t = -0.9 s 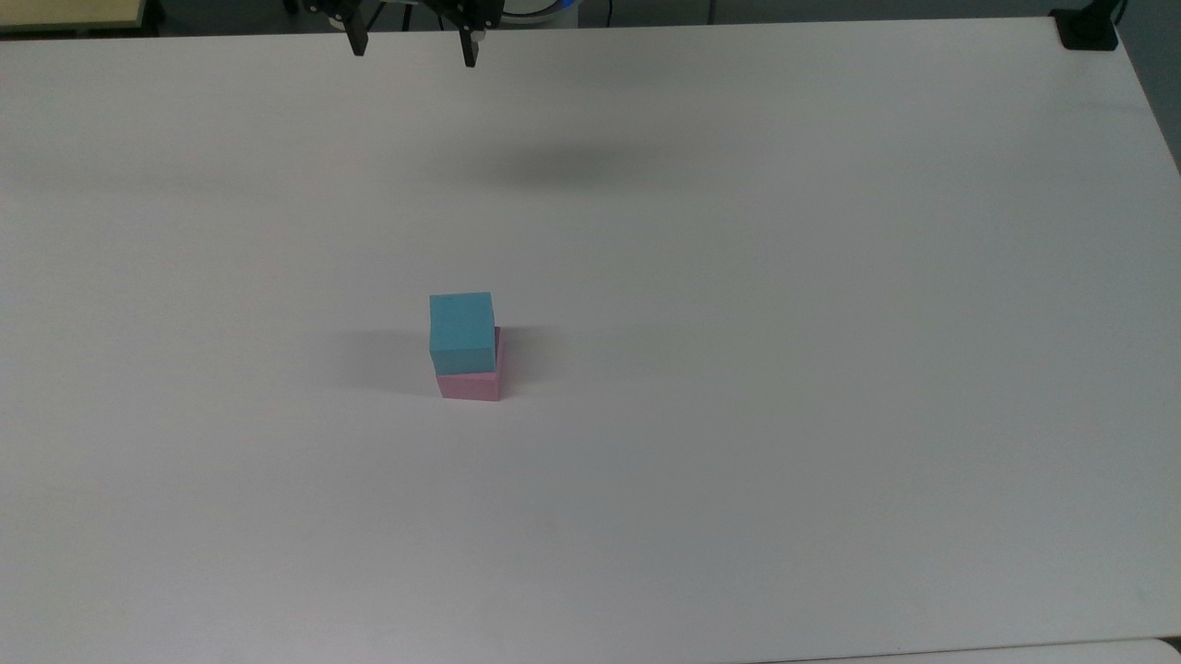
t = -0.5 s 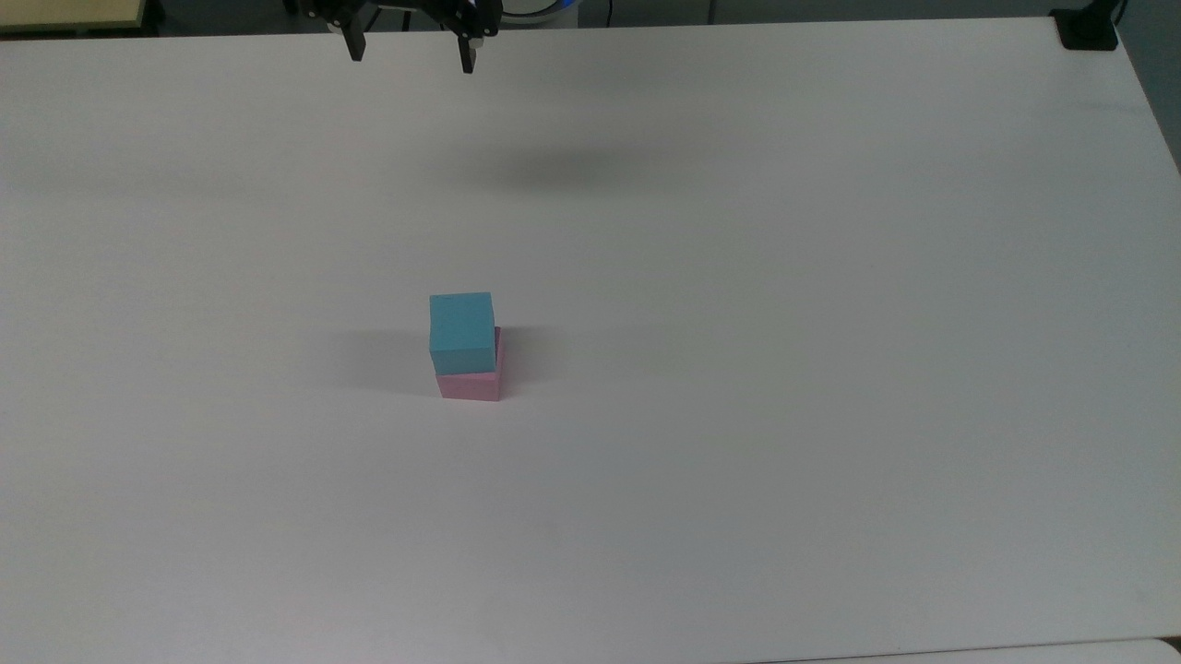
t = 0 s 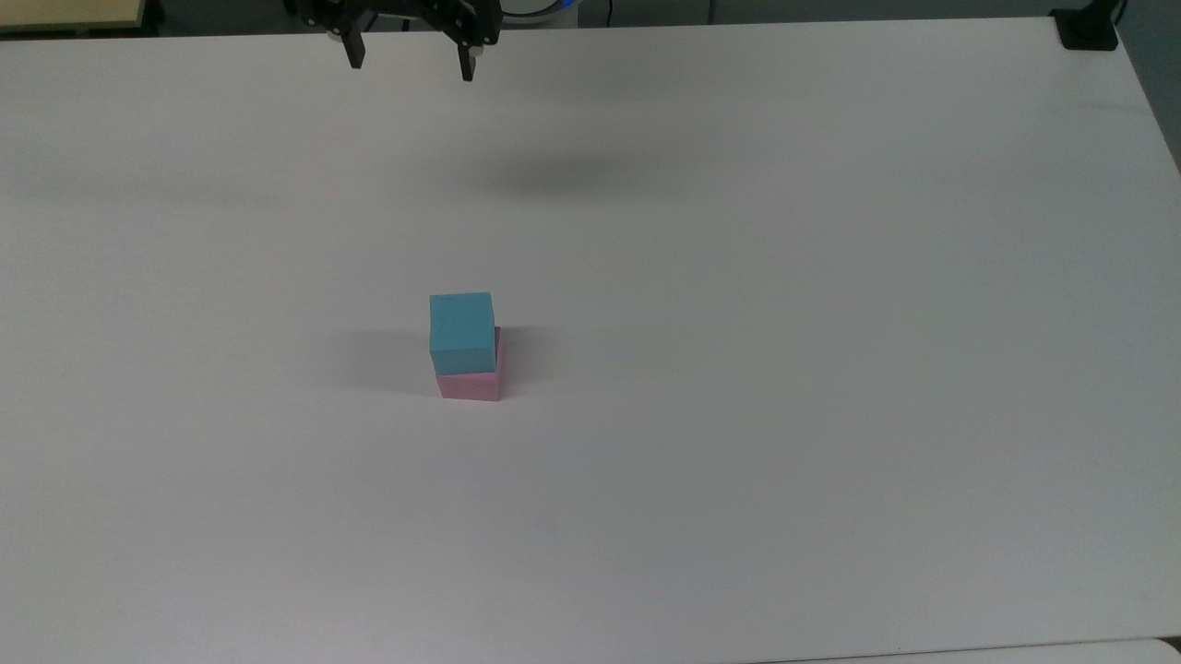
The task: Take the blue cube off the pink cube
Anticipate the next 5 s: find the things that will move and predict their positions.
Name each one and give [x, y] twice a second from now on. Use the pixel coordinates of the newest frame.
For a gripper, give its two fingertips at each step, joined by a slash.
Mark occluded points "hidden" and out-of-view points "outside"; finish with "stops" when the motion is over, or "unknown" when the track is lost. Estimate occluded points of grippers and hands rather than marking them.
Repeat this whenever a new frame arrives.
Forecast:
blue cube: [463, 334] [463, 334] [463, 334] [463, 334] [469, 270] [487, 198] [486, 188] stops
gripper: [365, 66]/[464, 76] [374, 135]/[472, 145] [404, 290]/[496, 299] [430, 324]/[515, 328] [412, 305]/[467, 305] [467, 197]/[512, 193] [465, 189]/[510, 186] [442, 177]/[518, 175] [410, 84]/[504, 95] [402, 65]/[499, 77] [396, 67]/[493, 77]

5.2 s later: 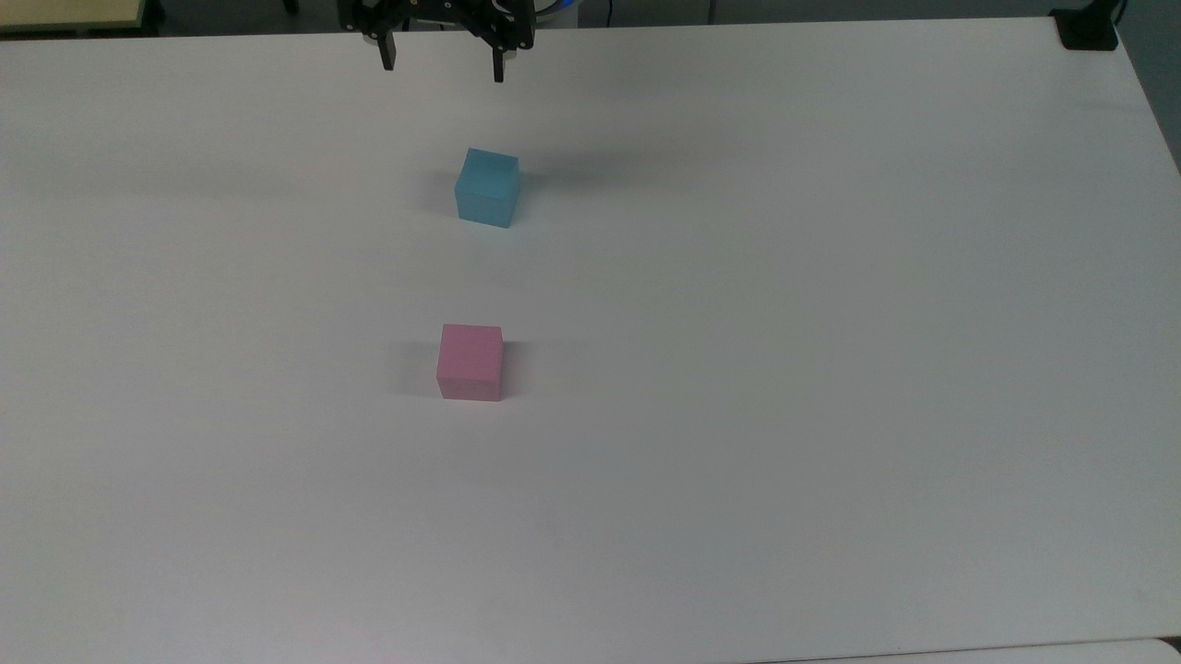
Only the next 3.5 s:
gripper: [396, 67]/[494, 77] [397, 69]/[494, 78] [397, 69]/[494, 78] [395, 69]/[493, 78] [389, 67]/[486, 78] [363, 58]/[462, 71] stops

